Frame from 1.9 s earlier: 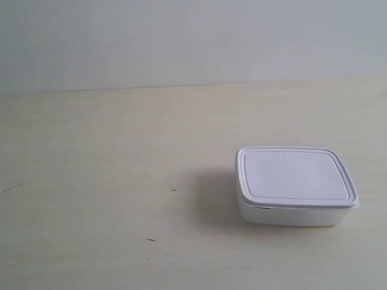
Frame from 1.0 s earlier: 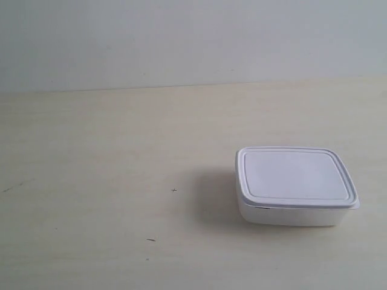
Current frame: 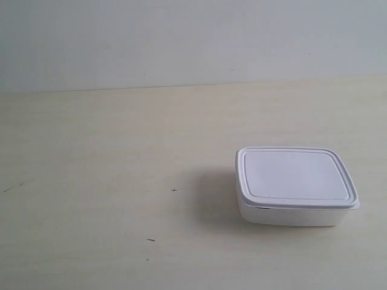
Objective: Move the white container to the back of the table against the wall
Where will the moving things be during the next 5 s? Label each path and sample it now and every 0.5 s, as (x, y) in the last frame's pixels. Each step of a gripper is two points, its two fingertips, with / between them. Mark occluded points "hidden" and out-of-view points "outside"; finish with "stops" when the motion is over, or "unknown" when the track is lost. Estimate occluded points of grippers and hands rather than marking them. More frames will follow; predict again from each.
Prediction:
white lidded container: (296, 186) (296, 186) (296, 186) (296, 186) (296, 186) (296, 186) (296, 186) (294, 184) (290, 175) (282, 156) (277, 142)
robot's left gripper: outside (19, 27)/(19, 27) (80, 54)/(80, 54) (252, 135)/(252, 135) (304, 225)/(304, 225) (281, 232)/(281, 232) (291, 221)/(292, 221) (291, 217)/(291, 217) (292, 210)/(292, 210) (268, 172)/(268, 172) (264, 156)/(264, 156)
robot's right gripper: outside outside outside outside (378, 217)/(378, 217) (354, 224)/(354, 224) (346, 225)/(346, 225) (341, 217)/(342, 217) (335, 202)/(335, 202) (325, 180)/(326, 180) (315, 163)/(315, 163)

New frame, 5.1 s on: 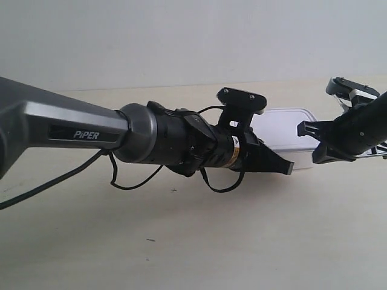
white lidded container: (276, 140) (271, 130) (268, 122) (264, 114) (262, 109) (261, 105) (260, 101) (258, 96) stops
robot's left gripper: (264, 156)/(264, 156) (260, 152)/(261, 153) (249, 140)/(249, 140) (258, 133)/(258, 133) (246, 117)/(247, 117) (245, 122)/(246, 122) (242, 116)/(243, 116) (240, 110)/(240, 110) (242, 110)/(242, 111) (229, 130)/(230, 130) (245, 141)/(246, 141)
robot's right gripper: (313, 160)/(313, 160) (305, 145)/(305, 146) (302, 143)/(302, 143) (284, 135)/(284, 135) (274, 127)/(274, 127) (278, 120)/(278, 120) (275, 117)/(275, 118) (276, 108)/(276, 108) (269, 102)/(270, 102) (274, 111)/(274, 111) (275, 108)/(276, 108)

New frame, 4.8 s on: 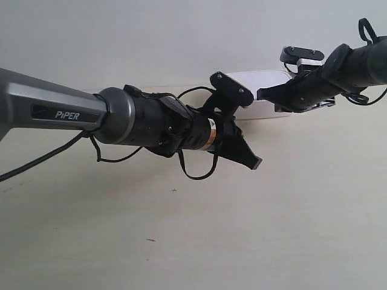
white lidded container: (258, 95) (256, 92) (254, 86) stops
robot's left gripper: (241, 139)/(242, 139) (246, 141)/(246, 141) (246, 141)/(247, 141) (246, 141)/(247, 142) (246, 141)/(247, 141) (246, 141)/(246, 141) (247, 127)/(247, 127) (244, 118)/(245, 118) (189, 107)/(189, 108) (46, 89)/(46, 90) outside
robot's right gripper: (275, 110)/(275, 110) (267, 105)/(267, 105) (261, 98)/(261, 98) (257, 98)/(257, 98) (256, 100)/(256, 100) (263, 95)/(263, 95) (296, 110)/(296, 110) (320, 110)/(320, 110) (347, 88)/(347, 88) (386, 110)/(386, 110) outside

